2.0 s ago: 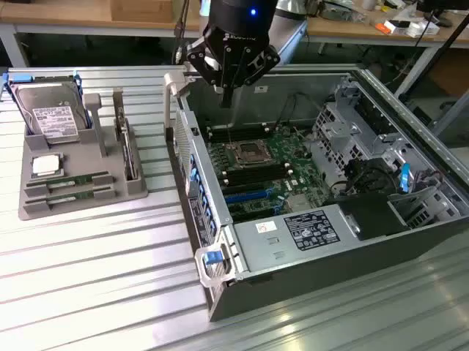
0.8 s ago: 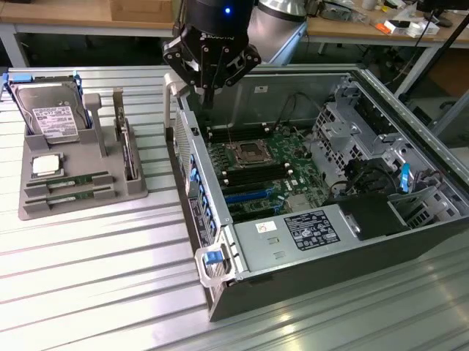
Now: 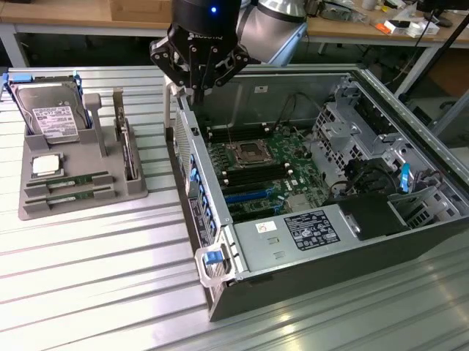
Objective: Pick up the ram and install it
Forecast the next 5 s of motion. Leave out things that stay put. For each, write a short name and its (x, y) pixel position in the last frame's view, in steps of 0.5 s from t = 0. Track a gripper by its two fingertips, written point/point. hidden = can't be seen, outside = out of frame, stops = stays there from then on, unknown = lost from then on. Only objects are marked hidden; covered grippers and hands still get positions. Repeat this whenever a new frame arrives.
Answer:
gripper: (199, 106)/(199, 106) (194, 106)/(194, 106) (188, 107)/(188, 107) (183, 107)/(183, 107) (176, 107)/(176, 107) (171, 108)/(171, 108) (168, 108)/(168, 108) (163, 108)/(163, 108) (156, 109)/(156, 109) (149, 109)/(149, 109) (142, 110)/(142, 110)

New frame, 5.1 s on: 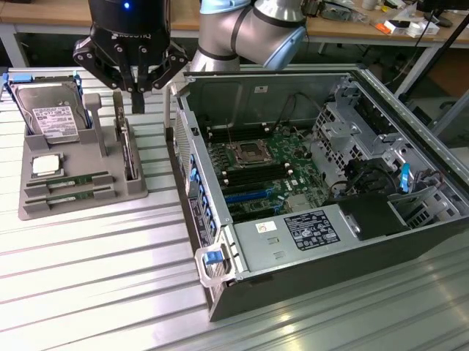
gripper: (141, 110)/(141, 110) (134, 110)/(134, 110) (129, 110)/(129, 110) (125, 111)/(125, 111) (120, 111)/(120, 111) (115, 111)/(115, 111) (109, 112)/(109, 112) (105, 112)/(105, 112) (101, 112)/(101, 112) (97, 113)/(97, 113) (92, 113)/(92, 113)

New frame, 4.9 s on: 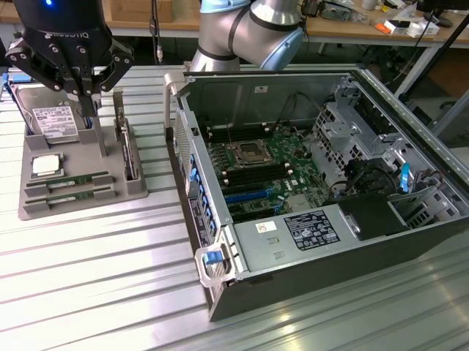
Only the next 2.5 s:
gripper: (93, 113)/(93, 113) (86, 113)/(86, 113) (82, 113)/(82, 113) stops

